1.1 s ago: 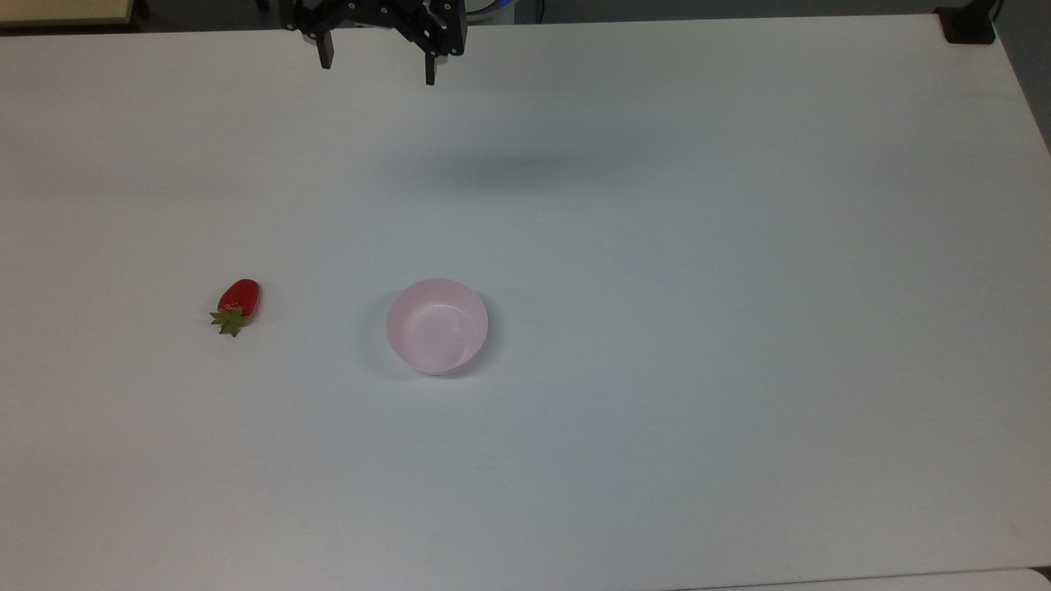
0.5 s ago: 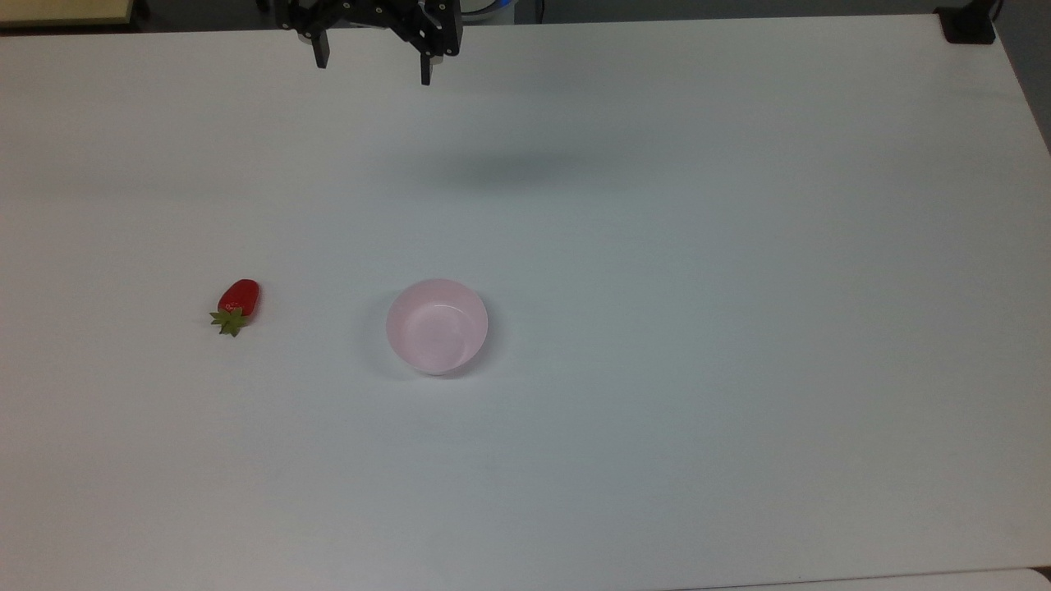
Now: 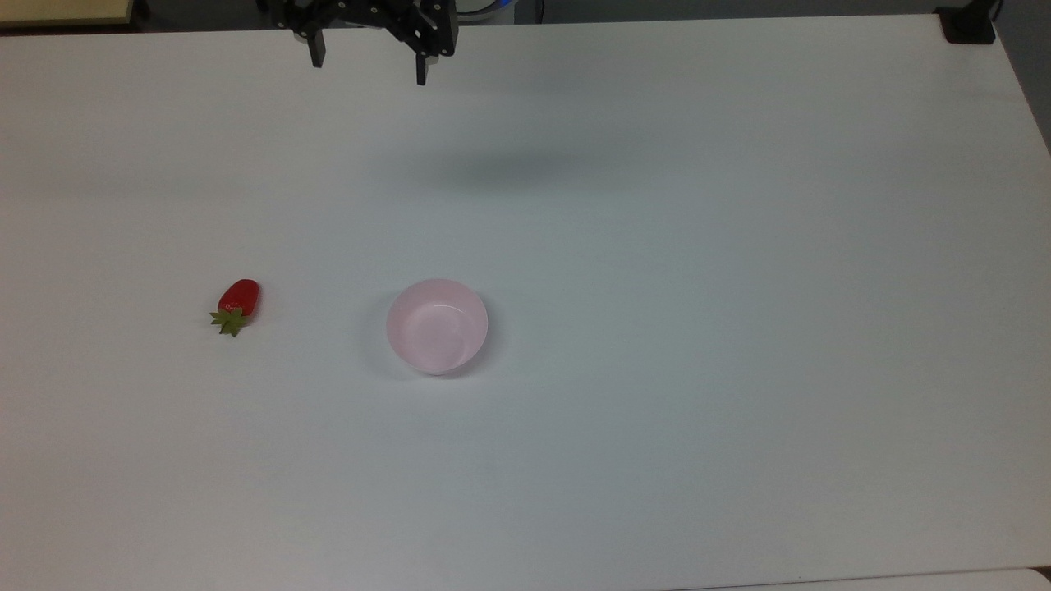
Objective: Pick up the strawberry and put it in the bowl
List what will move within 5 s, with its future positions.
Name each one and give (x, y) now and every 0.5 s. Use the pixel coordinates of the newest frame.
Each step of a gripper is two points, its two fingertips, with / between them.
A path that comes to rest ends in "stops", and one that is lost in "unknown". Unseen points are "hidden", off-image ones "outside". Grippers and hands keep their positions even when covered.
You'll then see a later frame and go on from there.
red strawberry: (236, 305) (236, 305) (236, 305) (236, 305) (236, 305) (236, 305) (235, 307) (286, 311) (375, 312) (426, 316) (443, 318)
gripper: (323, 61)/(416, 77) (264, 74)/(352, 96) (193, 134)/(273, 163) (165, 188)/(236, 216) (178, 249)/(242, 273) (200, 291)/(254, 312) (221, 305)/(253, 317) (256, 311)/(287, 324) (388, 309)/(422, 321) (395, 310)/(436, 325) (376, 237)/(455, 256)

